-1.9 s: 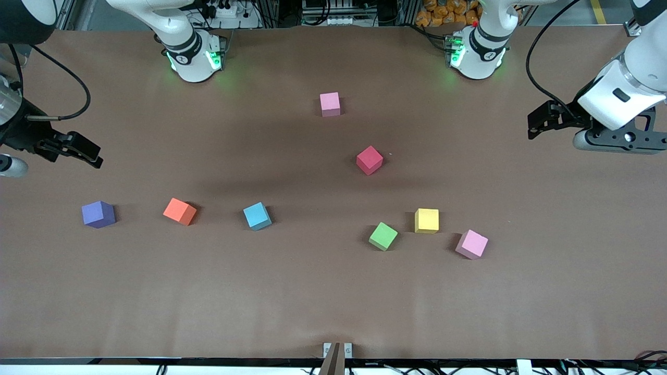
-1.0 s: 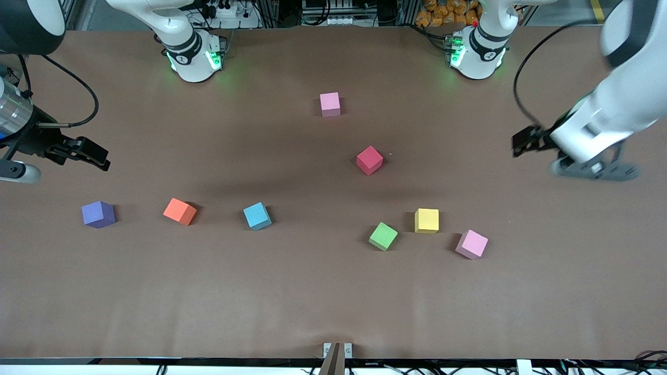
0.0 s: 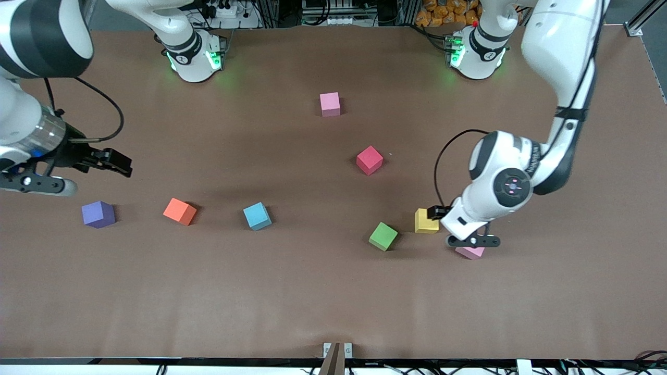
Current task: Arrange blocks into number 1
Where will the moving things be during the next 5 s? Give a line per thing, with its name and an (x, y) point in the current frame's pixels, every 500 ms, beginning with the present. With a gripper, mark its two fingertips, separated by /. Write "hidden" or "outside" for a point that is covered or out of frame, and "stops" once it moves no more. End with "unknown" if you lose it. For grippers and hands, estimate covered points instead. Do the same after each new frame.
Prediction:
yellow block: (426, 220) (426, 220) (426, 220) (426, 220) (426, 220) hidden hidden hidden (320, 140) (313, 143) (312, 152)
robot's left gripper: (434, 218)/(464, 219) (412, 218)/(440, 217) (413, 217)/(441, 217) (414, 217)/(441, 217) (418, 219)/(436, 219) (410, 219)/(428, 217) (372, 187)/(390, 184) (336, 155)/(353, 153) (315, 136)/(332, 135) (303, 135)/(319, 135) (303, 151)/(319, 150)
robot's right gripper: (90, 169)/(129, 173) (107, 175)/(145, 178) (115, 180)/(152, 182) (138, 184)/(174, 185) (171, 198)/(205, 196) (194, 207)/(226, 203) (203, 211)/(235, 206) (220, 220)/(249, 212) (233, 220)/(261, 211) (238, 221)/(265, 211) (241, 220)/(267, 210)

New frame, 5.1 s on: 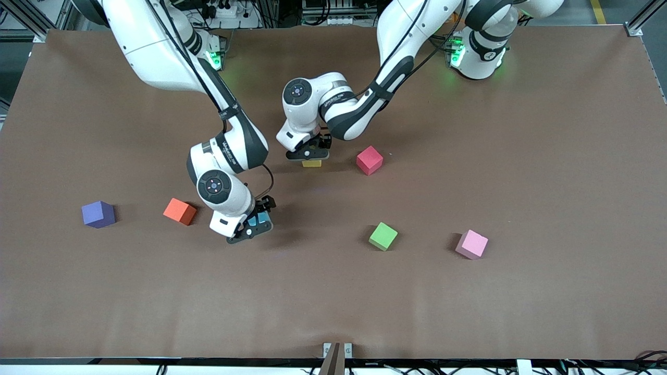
pink block: hidden hidden hidden hidden (329, 105) (325, 109) (322, 113) (319, 118) (317, 123) (315, 128) (314, 132)
light blue block: (258, 218) (256, 220) (251, 220) (246, 220) (241, 220) (249, 217) (257, 214) (263, 212) (261, 216) (258, 220) (258, 224)
robot's left gripper: (303, 151)/(319, 151) (295, 152)/(321, 151) (298, 141)/(324, 136) (313, 113)/(338, 105) (320, 104)/(344, 97) (318, 102)/(341, 96) (317, 105)/(333, 101) (308, 114)/(325, 111) (304, 120)/(320, 119) (302, 124)/(319, 123) (305, 127)/(322, 126)
robot's right gripper: (241, 219)/(267, 209) (239, 220)/(263, 211) (237, 221)/(253, 216) (229, 224)/(244, 220) (233, 213)/(250, 213) (249, 202)/(265, 203) (261, 199)/(277, 202) (255, 205)/(270, 208) (244, 210)/(260, 213) (246, 215)/(262, 217) (251, 219)/(266, 220)

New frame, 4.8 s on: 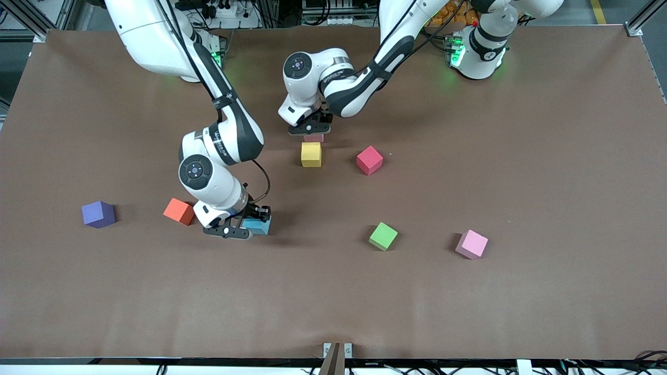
light blue block: (256, 223) (260, 225) (262, 225) (264, 225) (265, 224) (266, 223) (271, 215) (285, 201) (304, 185) (306, 179) (308, 173)
robot's left gripper: (304, 127)/(321, 125) (306, 129)/(322, 128) (306, 129)/(322, 128) (303, 131)/(320, 130) (303, 134)/(320, 133) (298, 135)/(323, 132) (306, 139)/(334, 134) (345, 178)/(375, 172) (369, 194)/(398, 188) (361, 195)/(390, 190) (351, 189)/(378, 182)
robot's right gripper: (249, 218)/(264, 219) (251, 220)/(267, 221) (255, 219)/(270, 221) (255, 219)/(271, 220) (257, 219)/(272, 220) (258, 217)/(273, 219) (261, 209)/(277, 209) (277, 194)/(293, 195) (297, 177)/(313, 178) (303, 167)/(318, 167) (297, 166)/(322, 168)

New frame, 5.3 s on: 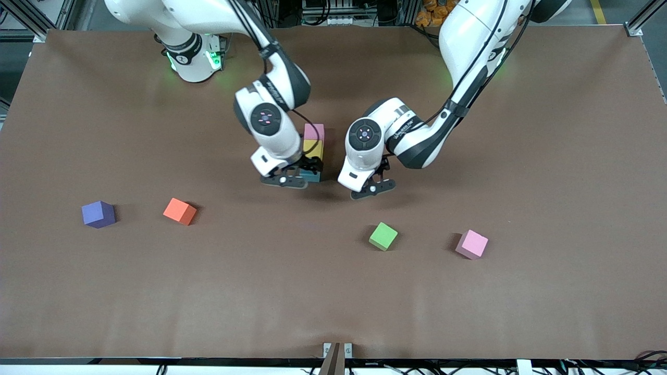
crimson red block: hidden (369, 160) (369, 160) (369, 160) (370, 160) (372, 159) (365, 151) (347, 125) (333, 104) hidden hidden
robot's left gripper: (350, 180)/(376, 172) (360, 165)/(386, 156) (364, 166)/(386, 153) (364, 165)/(386, 151) (362, 165)/(383, 151) (366, 164)/(380, 156) (357, 159)/(371, 151) (337, 127)/(353, 121) (315, 94)/(332, 91) (309, 99)/(325, 97) (310, 113)/(326, 113)
robot's right gripper: (288, 169)/(315, 171) (243, 173)/(270, 176) (178, 202)/(205, 201) (155, 205)/(177, 217) (157, 206)/(178, 219) (159, 207)/(180, 221) (168, 208)/(189, 221) (166, 207)/(187, 220) (165, 204)/(187, 216) (171, 203)/(188, 210) (174, 205)/(187, 210)

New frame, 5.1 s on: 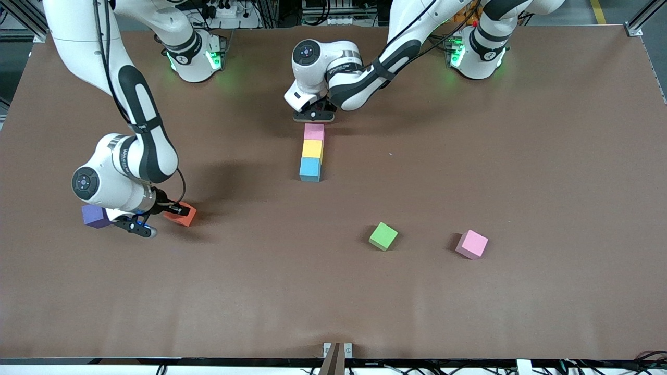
orange block: (180, 214) (191, 214) (203, 214) (214, 211) (221, 210) (236, 206) (258, 203) (287, 205) (303, 203) (309, 196) (310, 192)
robot's left gripper: (310, 113)/(325, 113) (307, 116)/(322, 117) (306, 120)/(322, 120) (306, 122)/(322, 122) (306, 123)/(331, 121) (305, 126)/(332, 124) (325, 159)/(353, 152) (373, 200)/(402, 190) (438, 231)/(469, 222) (484, 239)/(518, 234) (516, 227)/(550, 224)
robot's right gripper: (174, 206)/(187, 211) (183, 210)/(198, 214) (196, 206)/(211, 210) (207, 203)/(222, 206) (214, 201)/(229, 204) (228, 197)/(243, 200) (250, 195)/(266, 196) (277, 198)/(293, 198) (295, 197)/(311, 197) (302, 190)/(318, 190) (302, 186)/(319, 186)

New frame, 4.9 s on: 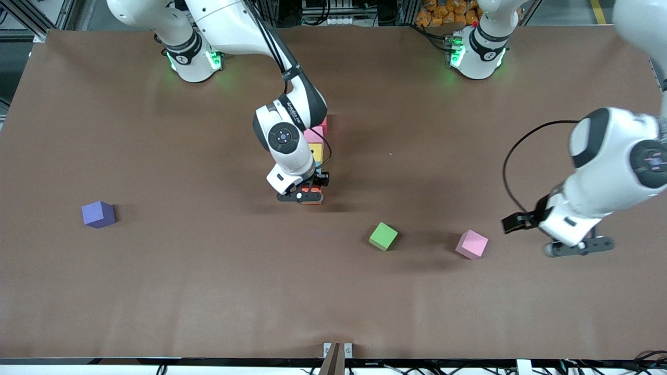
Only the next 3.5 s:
robot's left gripper: (507, 231)/(541, 227) (523, 208)/(560, 205) (535, 169)/(575, 165) (547, 150)/(588, 144) (556, 143)/(599, 137) (552, 135)/(596, 132) (553, 134)/(597, 132) (547, 133)/(591, 131)
robot's right gripper: (303, 187)/(319, 187) (297, 185)/(323, 184) (281, 184)/(309, 183) (230, 176)/(263, 170) (153, 171)/(193, 165) (57, 145)/(97, 153) (21, 119)/(61, 129) (12, 117)/(53, 127)

